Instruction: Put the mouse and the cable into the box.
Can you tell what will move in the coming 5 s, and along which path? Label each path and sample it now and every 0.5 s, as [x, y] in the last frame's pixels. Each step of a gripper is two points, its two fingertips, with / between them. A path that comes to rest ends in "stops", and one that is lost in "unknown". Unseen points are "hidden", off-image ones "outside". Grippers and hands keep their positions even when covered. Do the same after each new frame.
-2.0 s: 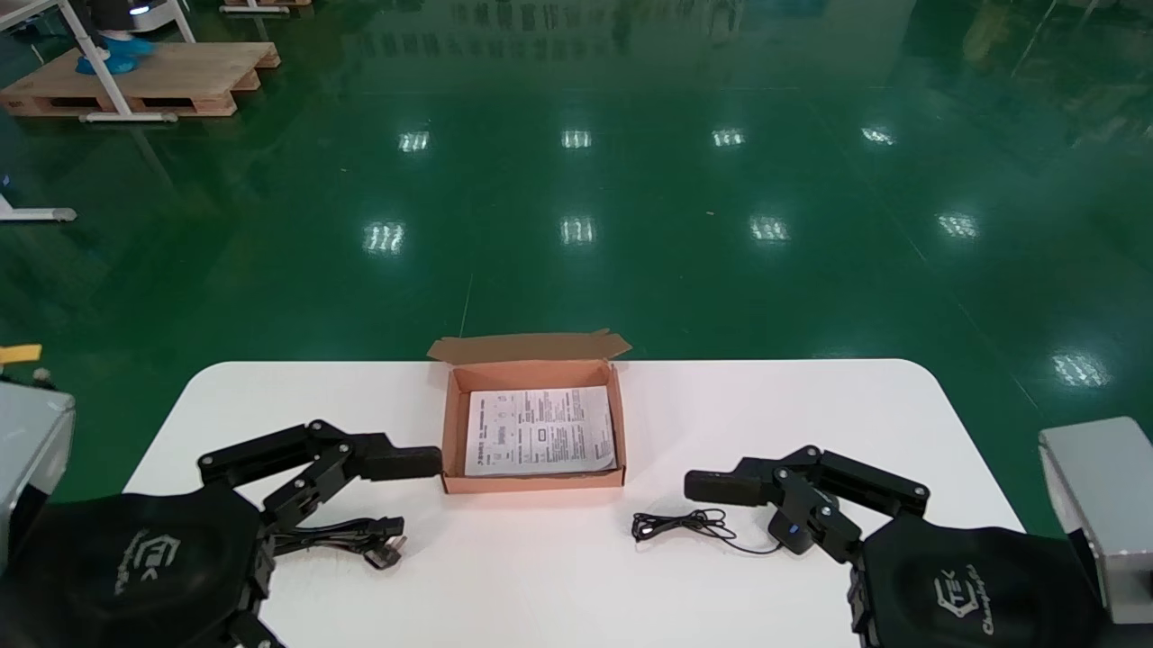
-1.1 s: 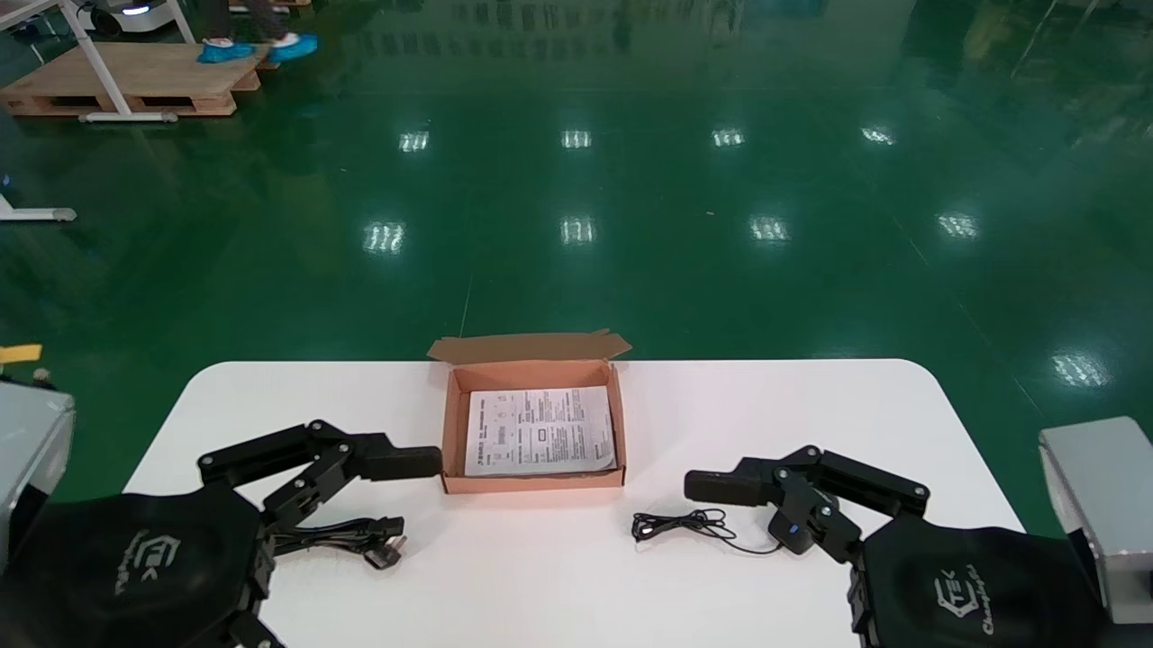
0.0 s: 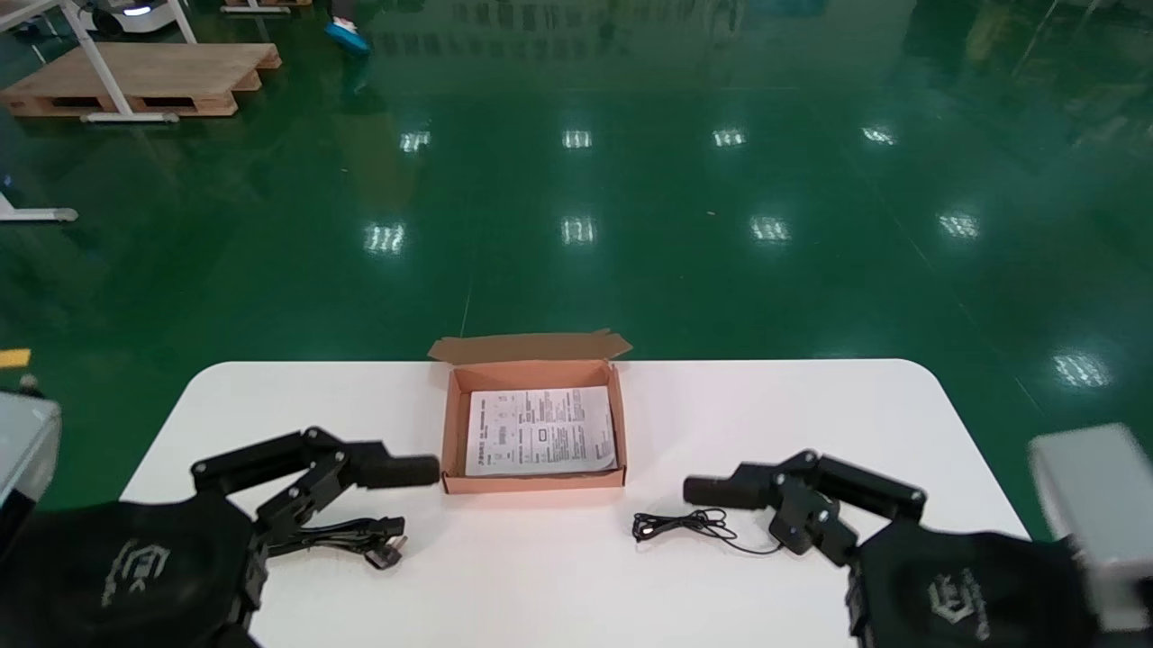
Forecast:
robot's left gripper: outside/[422, 538] [360, 618]/[374, 519] [332, 613]/[348, 527] [323, 585]/[340, 512] [310, 582]/[331, 512] [310, 581]/[332, 511] [309, 581]/[332, 511] [286, 592]/[315, 522] [301, 559]/[325, 491] [309, 562]/[333, 493] [308, 565]/[332, 498]
robot's right gripper: outside/[674, 556] outside/[641, 550] [627, 638]/[640, 541] [646, 636]/[660, 539] [661, 643]/[670, 552] [674, 558]/[679, 490] stops

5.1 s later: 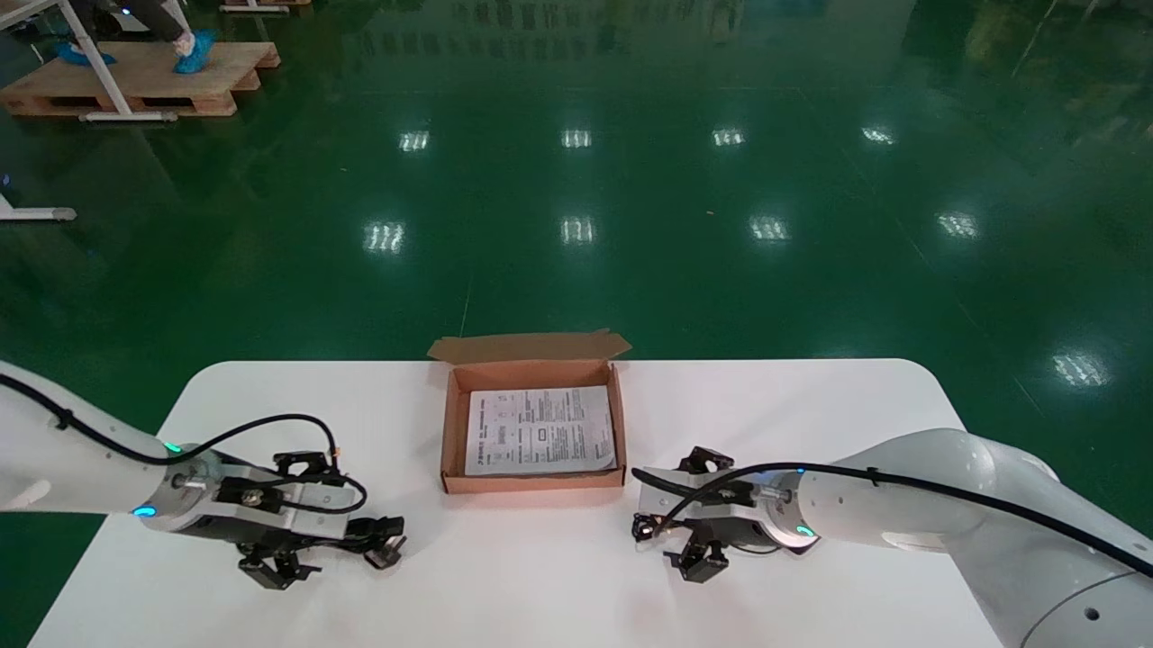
black bundled power cable: [337, 538] [340, 536] [342, 533] [417, 477] [492, 422] [546, 381] [529, 392] [549, 402] [545, 415] stops
black wired mouse: [804, 515] [804, 515] [804, 515] [784, 408] [765, 301] [753, 240] [779, 321] [815, 273] [808, 306] [804, 326] hidden
robot's left gripper: [309, 565]/[333, 497] [316, 557]/[335, 502] [324, 543]/[334, 515] [329, 530]/[331, 521] [413, 419]/[414, 414] [540, 376]/[540, 370] [530, 379]/[530, 373] [544, 398]/[545, 393] [538, 397]/[539, 385] [413, 305]/[409, 270] [366, 296]/[356, 238]
robot's right gripper: [673, 550]/[678, 486] [672, 544]/[676, 491] [670, 531]/[672, 504] [671, 521]/[671, 512] [717, 367]/[719, 361] [776, 187]/[779, 181] [777, 183]/[779, 177] [777, 183]/[779, 177] [775, 193]/[778, 187] [716, 239]/[718, 233] [564, 289]/[564, 283]

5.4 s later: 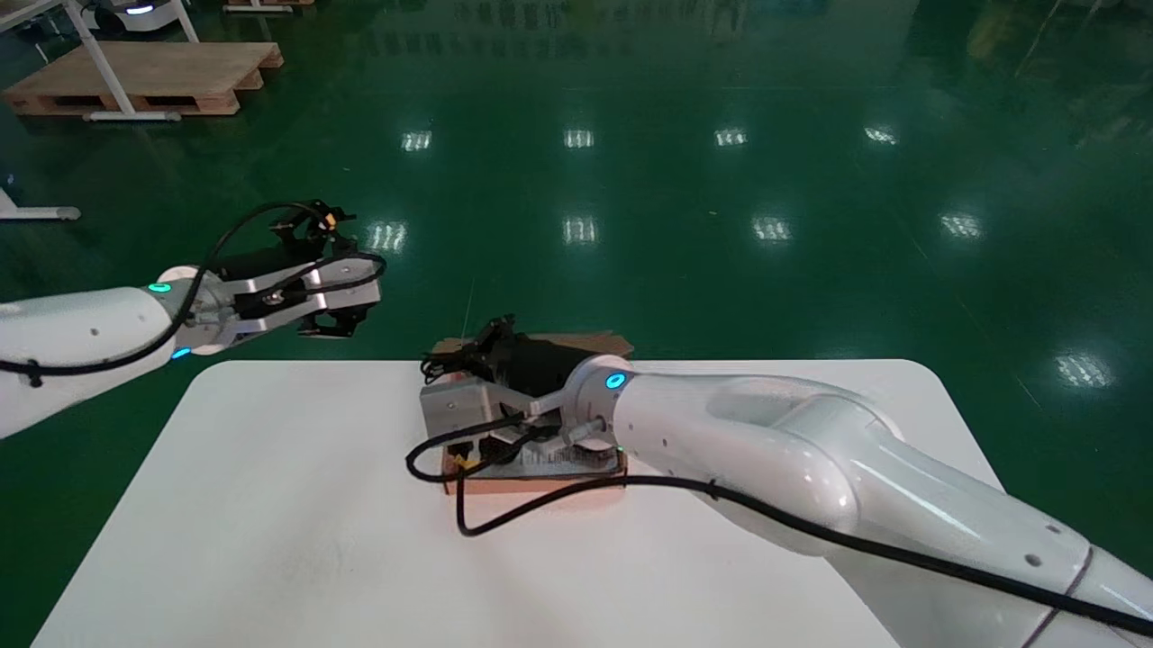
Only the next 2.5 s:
robot's left gripper: [363, 301]/[352, 236] [361, 303]/[350, 236] [362, 304]/[351, 238] [382, 357]/[364, 291] [425, 427]/[400, 359] [459, 482]/[433, 402]
robot's right gripper: [505, 356]/[504, 351] [543, 392]/[542, 385] [566, 433]/[565, 413] [585, 523]/[598, 473] [588, 571]/[615, 496] [625, 603]/[650, 495]

